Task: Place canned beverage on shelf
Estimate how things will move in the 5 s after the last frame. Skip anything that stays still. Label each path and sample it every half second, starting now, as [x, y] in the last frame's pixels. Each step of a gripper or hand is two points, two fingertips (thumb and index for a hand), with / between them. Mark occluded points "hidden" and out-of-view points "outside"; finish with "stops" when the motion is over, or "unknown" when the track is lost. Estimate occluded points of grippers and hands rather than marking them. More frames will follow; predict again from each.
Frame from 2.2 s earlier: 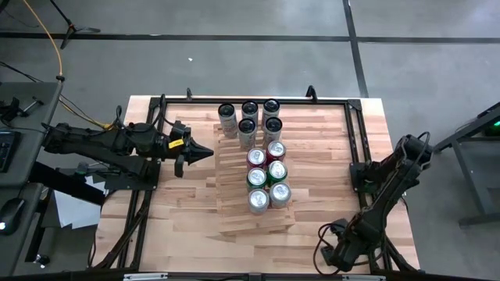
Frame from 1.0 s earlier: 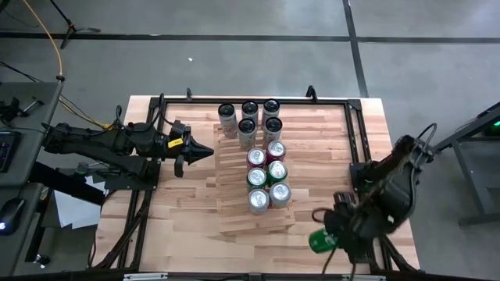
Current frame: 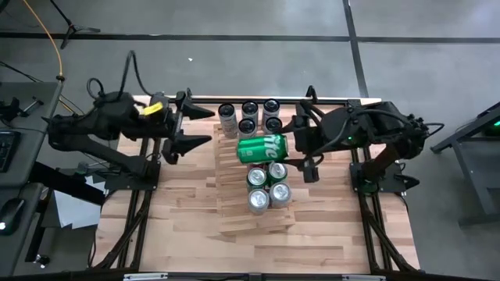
green Sprite can: [262, 148] [248, 149] [241, 137] [235, 129] [229, 122] [209, 109] [213, 103] [221, 102] [218, 103] [221, 126] [223, 164]
robot's left gripper: [214, 115]/[211, 137] [234, 124]/[234, 149] [239, 132]/[237, 157] [242, 128]/[240, 150] [232, 118]/[232, 141] [210, 106]/[211, 127] [210, 94]/[211, 112] [222, 98]/[222, 116] [218, 96]/[219, 114] [197, 94]/[199, 118] [171, 86]/[171, 106]
robot's right gripper: [276, 160]/[274, 137] [262, 159]/[259, 136] [254, 148]/[254, 125] [253, 147]/[253, 123] [251, 141]/[255, 111] [246, 127]/[255, 99] [225, 109]/[230, 84] [217, 105]/[222, 83] [219, 100]/[222, 83] [230, 111]/[233, 91] [217, 163]/[218, 145]

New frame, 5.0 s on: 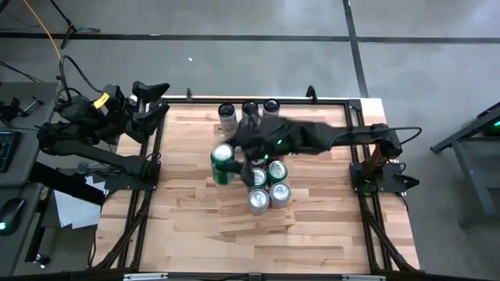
green Sprite can: [223, 164] [227, 171] [229, 179] [227, 184] stops
robot's left gripper: [171, 86]/[171, 106] [177, 90]/[177, 110] [178, 91]/[178, 110] [178, 90]/[177, 109] [178, 90]/[177, 109] [178, 91]/[177, 110] [177, 90]/[177, 109] [177, 90]/[177, 109] [178, 90]/[178, 109] stops
robot's right gripper: [217, 163]/[218, 145] [220, 180]/[222, 161] [224, 183]/[225, 164] [220, 190]/[223, 171] [220, 190]/[223, 170] [220, 191]/[224, 170] [223, 181]/[226, 158] [253, 162]/[255, 139] [312, 168]/[318, 157] [302, 222]/[302, 221] [292, 225]/[292, 225]

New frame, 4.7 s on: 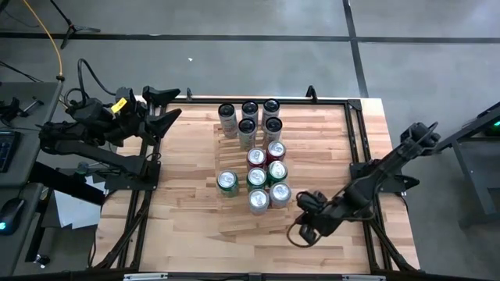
green Sprite can: [228, 183] [224, 182] [218, 180] stops
silver can: [259, 201] [253, 202] [245, 201] stops
silver can: [280, 195] [274, 197] [268, 197] stops
green Sprite can: [256, 181] [252, 182] [246, 180] stops
robot's left gripper: [181, 91]/[181, 110] [181, 91]/[182, 110] [180, 92]/[182, 112] [180, 111]/[180, 129] [174, 130]/[174, 131] [181, 135]/[181, 135] [186, 139]/[186, 139] stops
robot's right gripper: [296, 222]/[296, 222] [289, 226]/[289, 226] [282, 222]/[282, 222] [296, 197]/[296, 197] [301, 176]/[301, 176] [307, 178]/[307, 178] [307, 177]/[307, 177] [315, 146]/[315, 146] [314, 148]/[314, 148] [308, 157]/[308, 157] [308, 157]/[308, 157]

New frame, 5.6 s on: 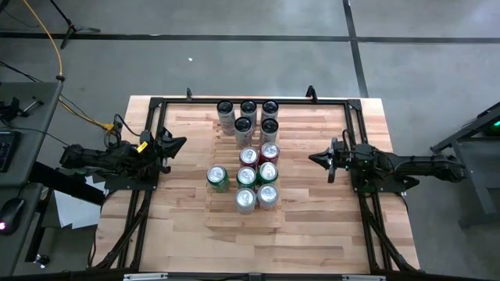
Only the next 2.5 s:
human hand: outside outside outside outside [1, 209]/[12, 213] [2, 203]/[18, 203]

